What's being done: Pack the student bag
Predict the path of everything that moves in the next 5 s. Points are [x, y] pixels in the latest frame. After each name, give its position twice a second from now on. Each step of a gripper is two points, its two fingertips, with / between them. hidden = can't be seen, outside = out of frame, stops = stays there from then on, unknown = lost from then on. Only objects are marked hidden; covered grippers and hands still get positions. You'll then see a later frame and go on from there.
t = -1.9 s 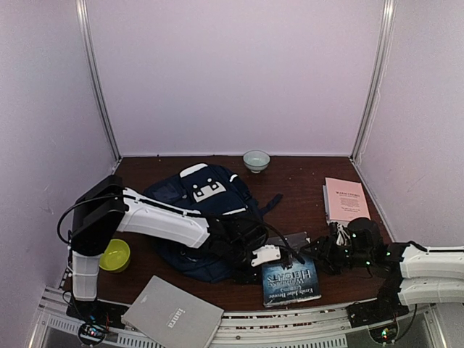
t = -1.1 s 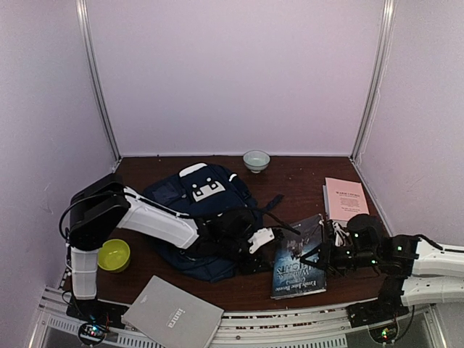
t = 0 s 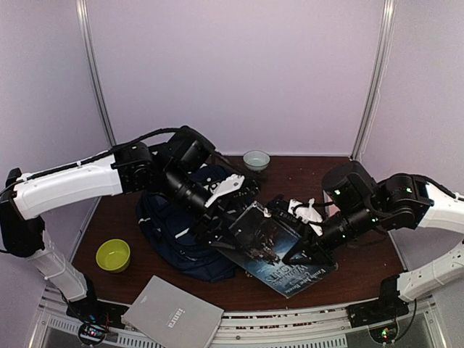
blue Wuthering Heights book: [274, 249] [260, 244] [264, 211] [266, 201] [302, 215] [307, 224] [302, 225] [277, 222] [240, 212] [221, 216] [207, 220]
navy backpack: [203, 223] [203, 223] [203, 223] [203, 223] [203, 223] [203, 223] [203, 222] [204, 219] [213, 223] stops
left gripper: [240, 245]/[232, 251] [242, 239]/[235, 245] [235, 209]/[229, 217] [231, 198]/[225, 206] [211, 241]/[205, 244] [204, 255]/[199, 256] [197, 244]/[193, 245] [171, 219]/[168, 220] [182, 217]/[178, 219] stops
right gripper: [283, 260]/[289, 264] [284, 258]/[292, 264] [294, 232]/[301, 240] [296, 218]/[302, 224] [317, 222]/[321, 227] [318, 228]/[322, 232] [315, 229]/[319, 233] [293, 225]/[297, 230] [251, 212]/[255, 219] [239, 224]/[245, 231] [237, 239]/[244, 244]

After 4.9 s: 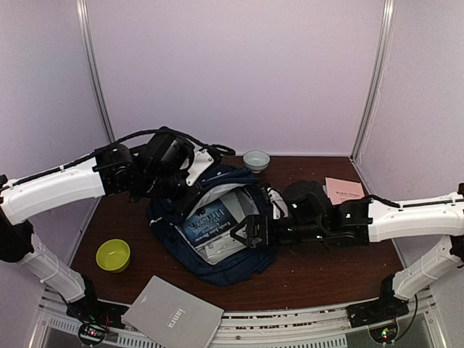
navy backpack: [214, 224] [214, 225] [221, 227] [233, 233] [236, 230] [238, 227] stops
left gripper: [182, 217]/[178, 218] [183, 221]/[180, 223] [205, 222]/[191, 228] [233, 211]/[196, 225] [222, 228]/[194, 241] [210, 247]/[192, 259] [205, 263]/[194, 271] [209, 269]/[203, 271] [207, 261]/[203, 262] [204, 258]/[199, 259] [201, 255]/[196, 257]
right gripper: [231, 233]/[238, 239] [256, 256]/[261, 259] [282, 232]/[287, 236] [318, 190]/[324, 196] [311, 192]/[317, 200] [303, 196]/[308, 204] [285, 213]/[291, 221] [253, 249]/[259, 256] [248, 248]/[252, 253] [247, 245]/[250, 251] [245, 242]/[249, 248]

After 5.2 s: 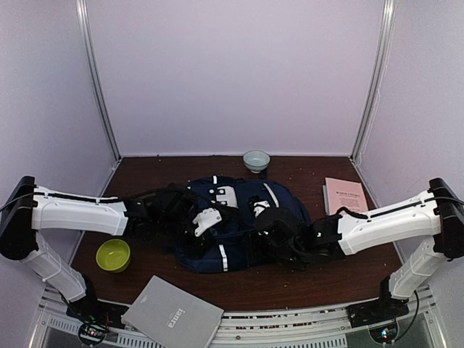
navy backpack: [239, 225] [239, 225] [239, 225] [233, 225] [231, 225] [229, 227] [231, 227] [232, 227] [233, 229] [229, 231] [226, 231]
left gripper: [201, 254]/[196, 256] [201, 254]/[196, 256] [201, 254]/[196, 256] [193, 253]/[189, 254] [198, 247]/[184, 257] [252, 252]/[232, 255] [263, 256]/[251, 257] [253, 259]/[247, 260] [225, 259]/[218, 262] [197, 252]/[187, 258] [177, 253]/[169, 258]
right gripper: [244, 239]/[248, 245] [243, 243]/[247, 248] [256, 243]/[258, 247] [294, 246]/[297, 249] [295, 243]/[298, 247] [293, 247]/[297, 251] [296, 247]/[300, 251] [298, 239]/[301, 243] [295, 229]/[298, 234] [290, 230]/[294, 234] [284, 237]/[288, 241]

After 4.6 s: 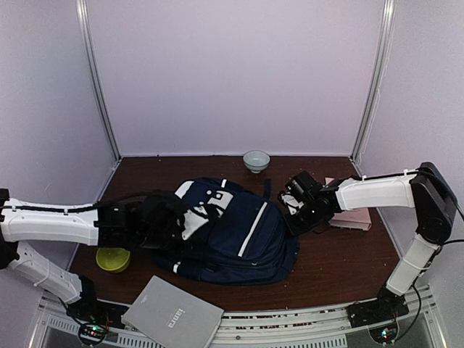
left gripper: [190, 250]/[178, 257] [173, 254]/[166, 259] [179, 234]/[172, 241] [203, 234]/[190, 241] [213, 276]/[201, 278] [222, 280]/[211, 281] [231, 284]/[221, 285] [233, 285]/[225, 286] stops
right gripper: [289, 231]/[293, 234] [282, 240]/[286, 243] [270, 258]/[274, 262] [259, 269]/[263, 274] [260, 269]/[265, 274] [263, 269]/[267, 273] [265, 268]/[269, 272] [266, 268]/[270, 272] [269, 265]/[273, 270] [279, 257]/[283, 261] [289, 249]/[292, 253]

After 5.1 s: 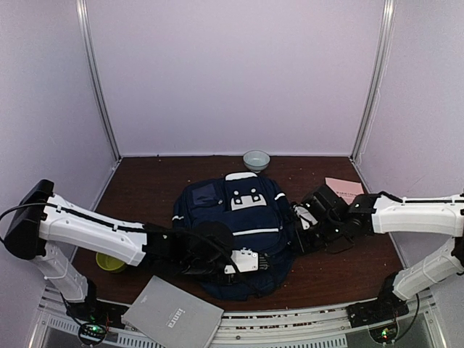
navy backpack: [233, 235] [233, 233] [231, 232] [229, 232] [225, 236] [219, 239] [219, 235] [218, 229] stops
left gripper: [231, 282]/[226, 283] [224, 277]/[219, 278] [218, 276]/[213, 277] [214, 276]/[210, 278] [200, 282]/[196, 283] [173, 272]/[169, 274] [178, 254]/[174, 256] [179, 235]/[175, 236] stops
right gripper: [291, 248]/[294, 252] [284, 222]/[288, 225] [278, 209]/[281, 212] [278, 207]/[282, 210] [283, 201]/[285, 204] [286, 231]/[288, 234] [277, 232]/[280, 235] [278, 233]/[281, 237] [275, 236]/[278, 240] [270, 241]/[273, 246] [269, 242]/[272, 248]

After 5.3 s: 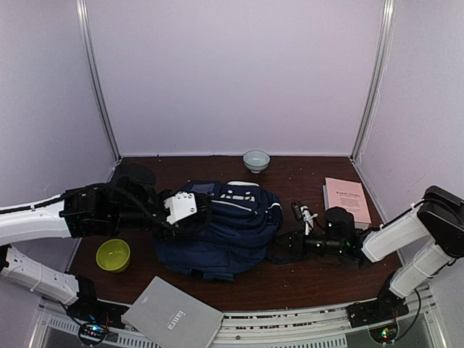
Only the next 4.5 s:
navy backpack: [218, 230] [218, 230] [218, 230] [218, 230] [218, 231] [219, 231] [219, 232] [221, 235] [225, 236] [229, 232]
left gripper: [178, 235]/[174, 236] [178, 235]/[174, 236] [178, 235]/[174, 236] [179, 236]/[175, 237] [181, 238]/[177, 239] [182, 239]/[178, 240] [182, 239]/[178, 240] [185, 241]/[180, 243] [188, 242]/[183, 244] [195, 247]/[191, 249]
right gripper: [272, 239]/[275, 244] [272, 234]/[275, 240] [270, 234]/[273, 240] [268, 241]/[271, 247] [268, 246]/[270, 253] [267, 249]/[269, 255] [266, 252]/[269, 258] [264, 267]/[267, 272] [251, 263]/[254, 267] [263, 228]/[266, 231]

